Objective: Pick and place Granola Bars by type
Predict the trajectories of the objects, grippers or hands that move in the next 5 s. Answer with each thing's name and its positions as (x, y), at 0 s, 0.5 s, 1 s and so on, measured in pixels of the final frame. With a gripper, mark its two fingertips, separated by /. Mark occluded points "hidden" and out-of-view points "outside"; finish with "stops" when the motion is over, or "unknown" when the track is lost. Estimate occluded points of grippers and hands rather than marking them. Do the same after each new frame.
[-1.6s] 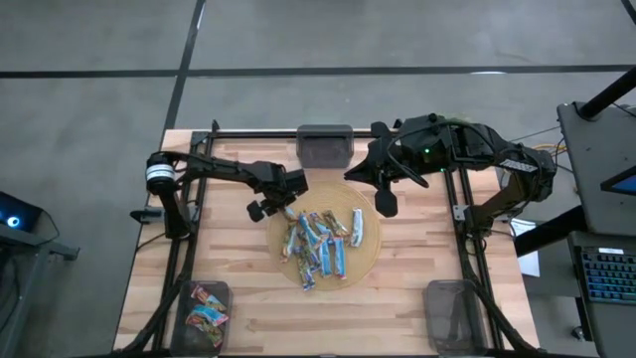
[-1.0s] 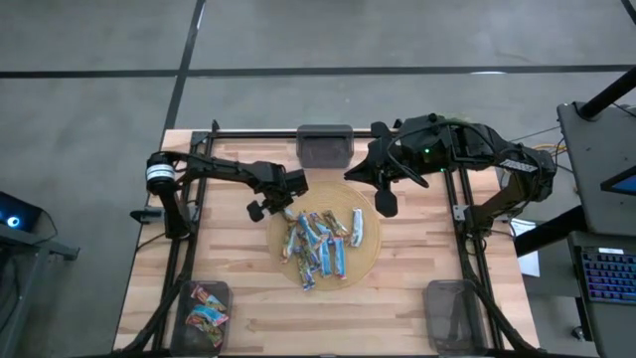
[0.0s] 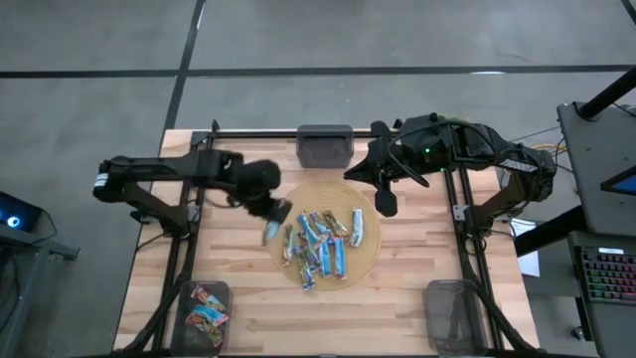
blue-wrapped granola bar: (270, 231) hidden hidden hidden hidden hidden hidden hidden hidden (209, 291) (209, 291)
robot's left gripper: (277, 219)/(279, 220) (257, 265)/(257, 268) (226, 303)/(224, 306) (201, 309)/(199, 311) (211, 321)/(208, 323) (208, 316)/(206, 318) (209, 316)/(206, 320) (205, 312)/(199, 322) (210, 292)/(204, 302) (245, 262)/(241, 273) (259, 249)/(259, 252)

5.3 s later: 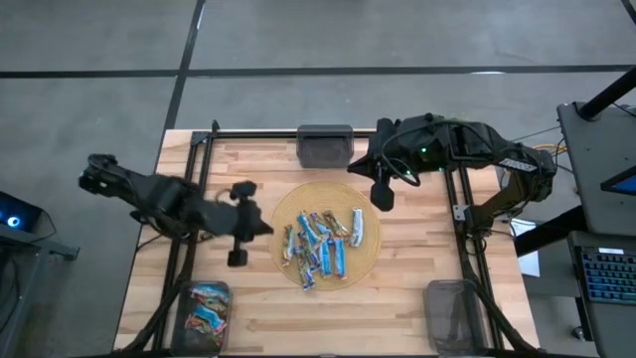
robot's left gripper: (273, 231)/(273, 231) (261, 199)/(261, 199) (260, 188)/(260, 188) (252, 179)/(252, 179) (228, 170)/(228, 170) (221, 169)/(221, 169) (220, 169)/(220, 169) (214, 170)/(214, 170) (208, 168)/(208, 168) stops
robot's right gripper: (348, 169)/(348, 169) (357, 159)/(357, 159) (373, 166)/(373, 166) (377, 168)/(377, 168) (377, 170)/(377, 167) (370, 191)/(370, 180) (352, 212)/(353, 193) (337, 237)/(344, 222) (328, 239)/(342, 232) (331, 254)/(346, 250) (330, 257)/(345, 255)

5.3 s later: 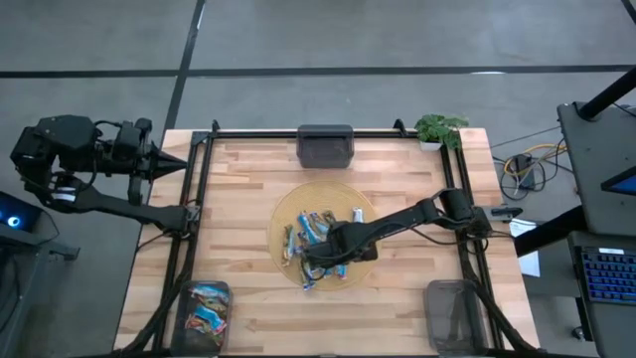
blue and red granola bar: (340, 259) (340, 258) (340, 258) (340, 258) hidden (259, 223) (246, 237) (229, 256) (220, 260) (218, 266) (217, 264)
robot's right gripper: (333, 257)/(347, 256) (331, 259)/(344, 259) (335, 259)/(341, 259) (336, 259)/(339, 259) (315, 253)/(317, 252) (259, 233)/(261, 231) (234, 244)/(235, 241) (220, 257)/(220, 254) (209, 262)/(209, 259) (212, 273)/(212, 270) (213, 275)/(213, 272)

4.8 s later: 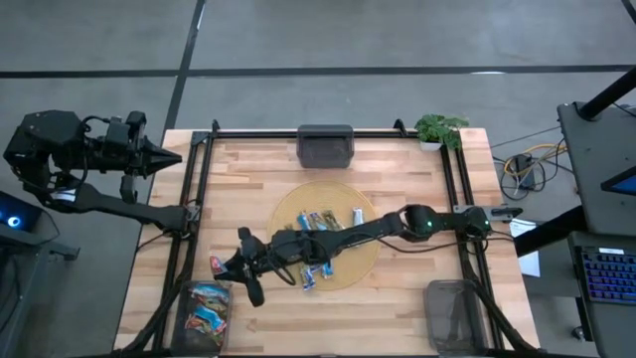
blue and red granola bar: (220, 270) (214, 256) (214, 248) (214, 238) (221, 221) (231, 199) (240, 181) stops
robot's left gripper: (200, 162)/(200, 162) (201, 162)/(201, 162) (201, 161)/(201, 161) (202, 171)/(202, 171) (209, 172)/(209, 172) (229, 166)/(228, 173) (246, 166)/(244, 182) (252, 170)/(250, 185) (244, 167)/(243, 182) (244, 173)/(243, 179) (241, 174)/(241, 176)
robot's right gripper: (213, 275)/(213, 272) (206, 258)/(206, 255) (206, 246)/(205, 243) (206, 248)/(206, 245) (222, 214)/(222, 210) (231, 191)/(231, 188) (234, 184)/(234, 180) (233, 184)/(234, 180) (234, 183)/(234, 180) stops

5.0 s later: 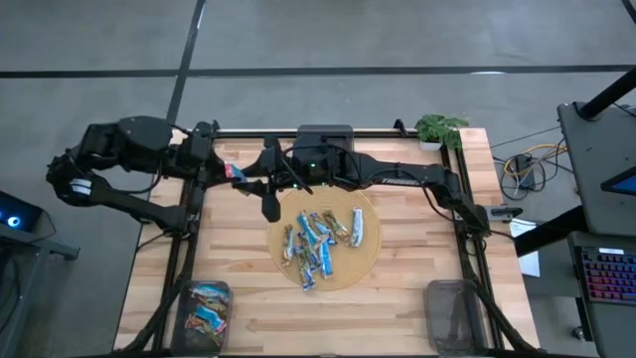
blue and red granola bar: (237, 178) (216, 190) (210, 240) (204, 290) hidden hidden hidden (200, 322) stops
robot's left gripper: (241, 174)/(241, 176) (222, 187)/(221, 189) (203, 238)/(202, 240) (204, 292)/(203, 294) (200, 317)/(199, 319) (200, 321)/(198, 323) (197, 319)/(196, 320) (190, 315)/(184, 324) (203, 304)/(200, 309) (237, 255)/(237, 255) (238, 195)/(238, 195)
robot's right gripper: (233, 183)/(234, 175) (252, 185)/(253, 166) (267, 181)/(270, 166) (268, 177)/(270, 162) (268, 177)/(270, 163) (268, 178)/(270, 164) (267, 182)/(270, 167) (267, 188)/(269, 173) (267, 189)/(269, 174) (280, 187)/(281, 171) (299, 174)/(299, 160)

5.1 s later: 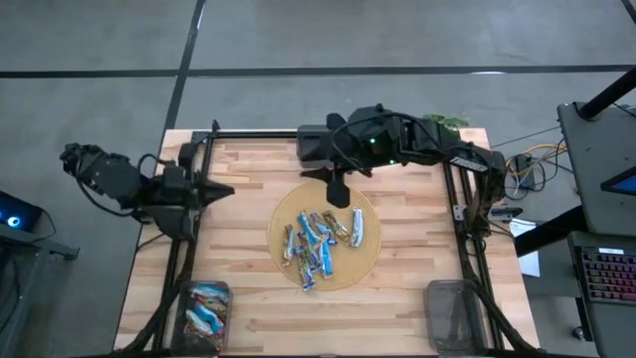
robot's left gripper: (237, 191)/(237, 191) (244, 190)/(244, 190) (246, 182)/(246, 182) (247, 177)/(247, 177) (265, 189)/(265, 189) (277, 183)/(277, 183) (281, 176)/(281, 176) (294, 209)/(294, 209) (301, 212)/(301, 212) (300, 212)/(300, 212) (295, 207)/(294, 217)
robot's right gripper: (302, 173)/(303, 161) (313, 164)/(313, 164) (356, 149)/(356, 149) (366, 165)/(366, 164) (361, 181)/(361, 181) (365, 183)/(365, 182) stops

